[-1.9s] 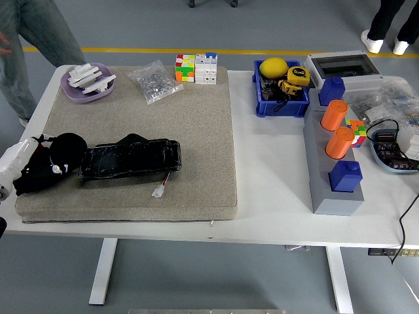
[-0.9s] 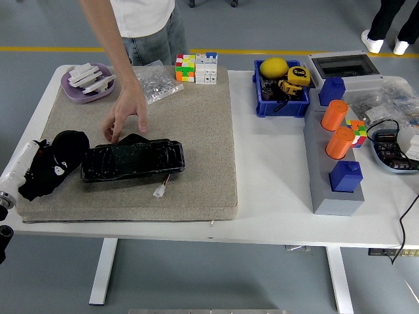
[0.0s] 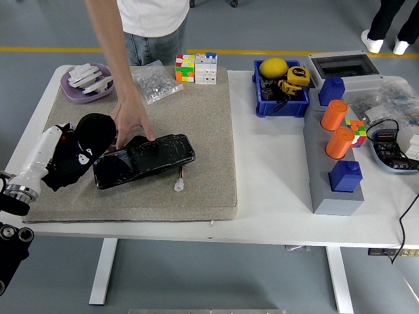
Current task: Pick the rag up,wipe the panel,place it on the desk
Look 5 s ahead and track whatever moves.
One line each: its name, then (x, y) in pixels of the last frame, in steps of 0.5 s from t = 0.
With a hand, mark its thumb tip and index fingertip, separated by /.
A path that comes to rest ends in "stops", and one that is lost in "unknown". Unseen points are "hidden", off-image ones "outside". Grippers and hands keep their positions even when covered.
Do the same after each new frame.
black rag: (79, 151) (75, 154) (86, 159) (96, 161) (126, 159) (159, 162) (153, 161) (127, 160) (95, 160) (74, 161) (79, 161)
black panel with wire connector: (143, 160) (143, 160) (125, 162) stops
left robot hand: (91, 143)/(75, 130) (86, 146)/(72, 132) (95, 151)/(81, 136) (105, 153)/(92, 138) (136, 152)/(128, 136) (170, 159)/(164, 141) (164, 156)/(157, 139) (137, 154)/(128, 137) (103, 152)/(90, 137) (80, 153)/(65, 139) (86, 153)/(71, 139)
human hand, left in image: (153, 140)/(118, 148) (152, 141)/(112, 149) (138, 144)/(102, 147) (138, 143)/(102, 147) (136, 143)/(102, 147) (136, 143)/(111, 147) (135, 143)/(110, 147) (134, 143)/(110, 146) (134, 143)/(112, 145) stops
human hand, right in image: outside (187, 2)/(188, 6) (186, 4)/(188, 8) (187, 5)/(188, 10) outside (189, 1)/(189, 6) (190, 3)/(189, 9) (188, 5)/(187, 12) (186, 6)/(185, 13) (185, 9)/(184, 15) (185, 13)/(184, 20)

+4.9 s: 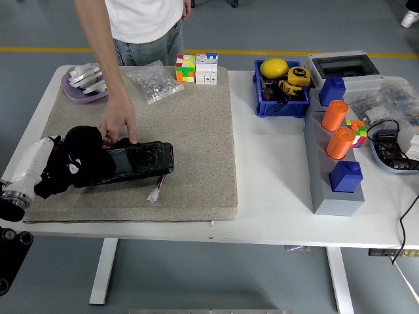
black rag: (75, 162) (98, 159) (129, 159) (154, 163) (145, 164) (115, 162) (84, 165) (81, 165) (105, 161) (139, 161) (151, 161)
left robot hand: (81, 153)/(65, 139) (107, 151)/(95, 136) (140, 153)/(131, 136) (165, 159)/(159, 141) (156, 159)/(148, 142) (124, 155)/(114, 140) (92, 157)/(77, 143) (88, 157)/(74, 143) (114, 154)/(102, 139) (149, 155)/(142, 139) (161, 156)/(155, 139)

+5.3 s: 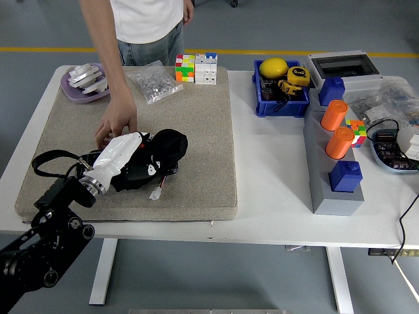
black rag: (149, 160) (120, 160) (91, 163) (68, 166) (47, 164) (43, 168) stops
left robot hand: (160, 156)/(153, 137) (130, 155)/(120, 138) (100, 156)/(88, 141) (76, 157)/(63, 143) (58, 155)/(43, 142) (54, 161)/(39, 145) (60, 165)/(44, 139) (53, 148)/(37, 126) (47, 115)/(30, 100) (49, 108)/(30, 89) (52, 117)/(30, 89)
human hand, left in image: (134, 142)/(116, 145) (134, 142)/(115, 145) (134, 142)/(115, 145) (136, 140)/(115, 143) (141, 135)/(116, 141) (86, 13)/(81, 18) outside outside outside outside outside
human hand, right in image: (186, 17)/(185, 24) (185, 17)/(184, 24) (186, 18)/(184, 25) (187, 19)/(187, 25) (189, 19)/(192, 24) (184, 14)/(189, 18) (92, 15)/(100, 20) outside outside outside outside

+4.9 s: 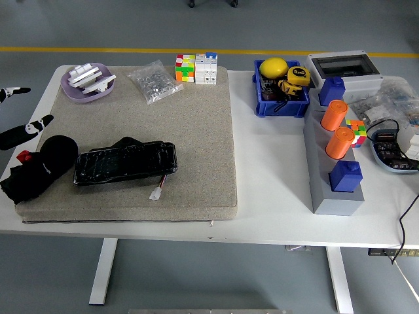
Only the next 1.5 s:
left robot hand: (52, 116)/(31, 90) (51, 117)/(29, 90) (47, 112)/(29, 93) (40, 106)/(26, 95)

